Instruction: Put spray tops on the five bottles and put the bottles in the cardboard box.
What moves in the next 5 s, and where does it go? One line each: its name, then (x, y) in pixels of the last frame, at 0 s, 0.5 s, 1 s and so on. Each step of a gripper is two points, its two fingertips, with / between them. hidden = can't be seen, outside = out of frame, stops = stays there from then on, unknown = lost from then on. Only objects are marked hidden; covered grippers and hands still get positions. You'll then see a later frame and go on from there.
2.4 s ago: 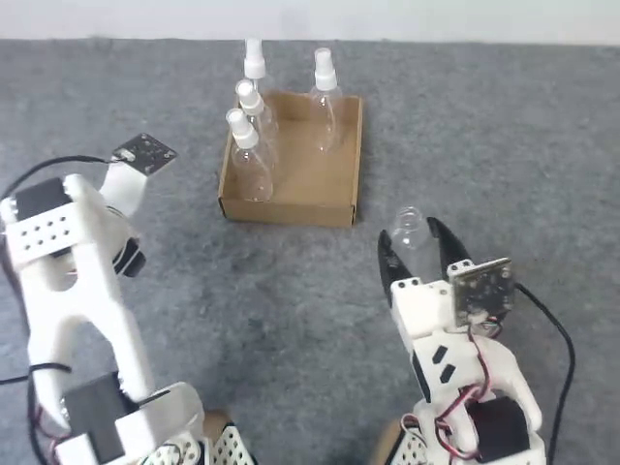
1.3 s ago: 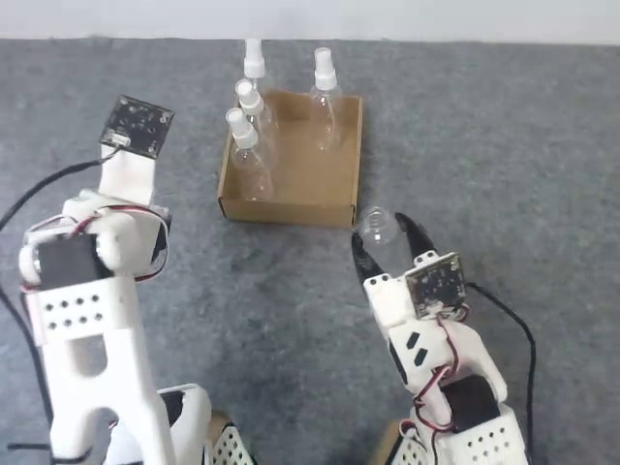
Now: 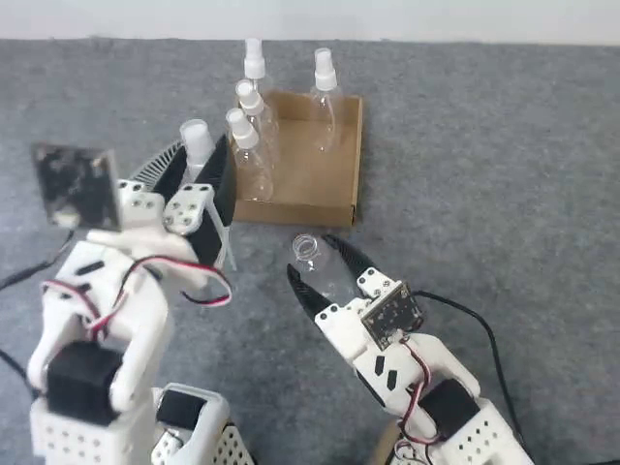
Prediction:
clear plastic bottle: (322, 270) (317, 277) (315, 281) (315, 281) (308, 288) (310, 287) (315, 282) (319, 278) stops
white spray top with tube: (202, 163) (221, 174) (220, 187) (226, 189) (226, 189) (249, 200) (267, 210) (283, 220) (289, 235) (289, 243) (289, 243)
left gripper: (182, 139)/(225, 135) (198, 152)/(244, 146) (194, 167)/(244, 158) (201, 169)/(250, 160) (201, 169)/(251, 160) (228, 179)/(273, 175) (248, 190)/(289, 188) (266, 198)/(307, 203) (271, 201)/(314, 210) (260, 197)/(303, 204) (245, 190)/(289, 195)
right gripper: (289, 264)/(324, 234) (281, 272)/(314, 241) (277, 277)/(310, 245) (277, 277)/(310, 245) (271, 284)/(302, 251) (272, 284)/(304, 250) (278, 280)/(309, 246) (282, 275)/(315, 242) stops

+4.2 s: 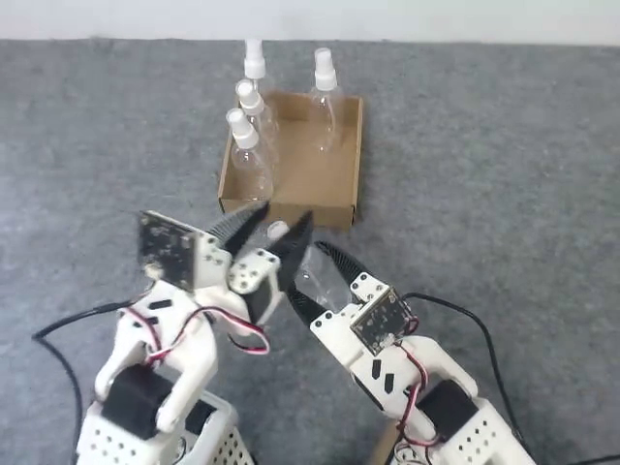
clear plastic bottle: (319, 278) (318, 277) (318, 277) (320, 275) (329, 268) (344, 261) (369, 248) (378, 237) (376, 216) (372, 192) (356, 176)
white spray top with tube: (289, 243) (289, 243) (289, 243) (291, 240) (304, 231) (320, 222) (352, 204) (366, 189) (365, 165) (363, 139) (354, 121)
left gripper: (268, 201)/(312, 210) (254, 194)/(297, 201) (248, 191)/(289, 195) (268, 197)/(303, 205) (244, 188)/(298, 201) (217, 197)/(270, 204) (220, 207)/(268, 213) (223, 208)/(271, 214) (235, 214)/(289, 224) (250, 221)/(310, 237) (258, 226)/(331, 253)
right gripper: (283, 273)/(315, 241) (282, 272)/(314, 240) (282, 270)/(314, 238) (284, 268)/(316, 236) (295, 259)/(330, 230) (310, 248)/(349, 223) (334, 227)/(374, 206) (342, 210)/(385, 190) (340, 188)/(385, 167) (337, 164)/(384, 143) (325, 150)/(372, 132)

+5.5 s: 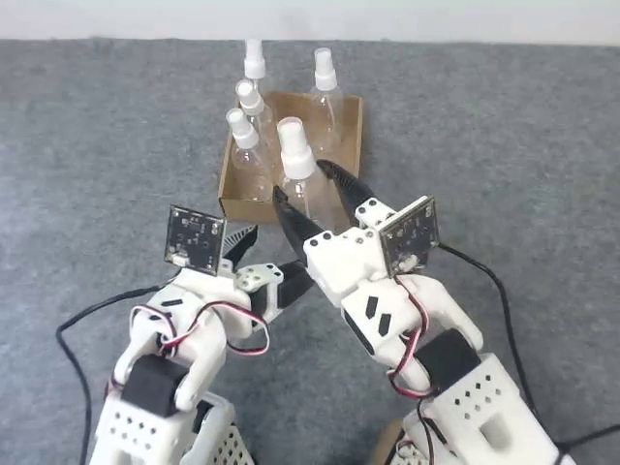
clear plastic bottle: (309, 202) (313, 211) (316, 209) (324, 197) (335, 174) (335, 161) (326, 156) (321, 158) (320, 160) (323, 160) (326, 160)
white spray top with tube: (296, 151) (307, 169) (317, 176) (326, 168) (335, 143) (332, 125) (322, 116) (318, 119) (317, 121) (321, 120) (325, 119)
left gripper: (258, 225)/(329, 255) (246, 215)/(316, 244) (242, 214)/(312, 242) (226, 213)/(300, 232) (179, 210)/(255, 203) (133, 211)/(205, 181) (129, 211)/(200, 180) stops
right gripper: (275, 185)/(318, 160) (281, 194)/(324, 170) (287, 194)/(333, 171) (296, 182)/(342, 161) (309, 157)/(350, 140) (309, 140)/(349, 127) (301, 132)/(341, 122) (298, 137)/(338, 127) (298, 141)/(338, 131) (302, 143)/(341, 133) (306, 146)/(344, 136)

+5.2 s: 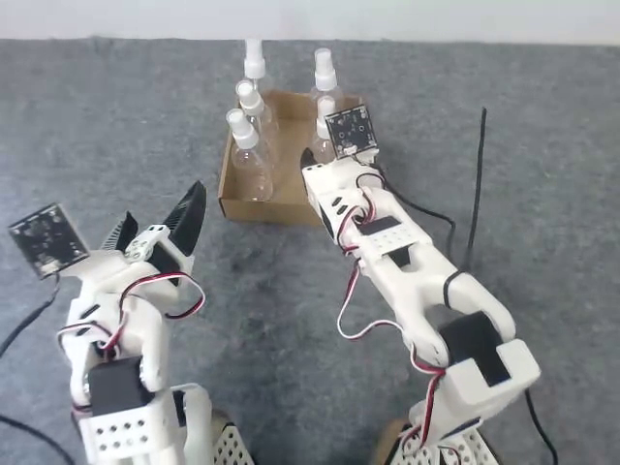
left gripper: (129, 211)/(200, 180) (128, 210)/(199, 179) (128, 210)/(199, 179) (128, 209)/(197, 178) (128, 209)/(195, 178) (128, 209)/(160, 191) (141, 203)/(149, 202) (140, 205)/(148, 205) (139, 207)/(147, 207) (137, 202)/(144, 202) (162, 213)/(169, 213)
right gripper: (307, 147)/(346, 137) (310, 152)/(345, 142) (313, 157)/(344, 147) (319, 162)/(342, 155) (326, 167)/(338, 165) (333, 166)/(344, 165) (342, 171)/(353, 168) (352, 178)/(363, 174) (362, 185)/(373, 180) (373, 184)/(384, 180) (426, 174)/(437, 173)

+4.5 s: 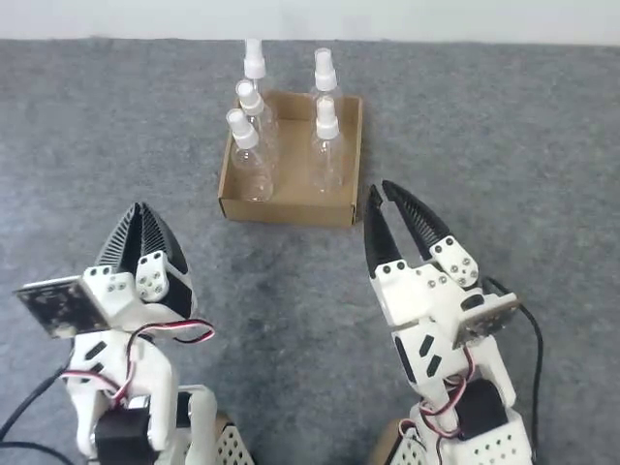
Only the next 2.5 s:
left gripper: (137, 202)/(144, 202) (162, 213)/(169, 213) (169, 223)/(176, 223) (176, 233)/(183, 233) (183, 270)/(190, 269) (188, 293)/(195, 292)
right gripper: (373, 184)/(384, 180) (426, 174)/(437, 173) (417, 209)/(428, 208) (408, 243)/(418, 243) (406, 285)/(417, 285) (407, 313)/(418, 312)

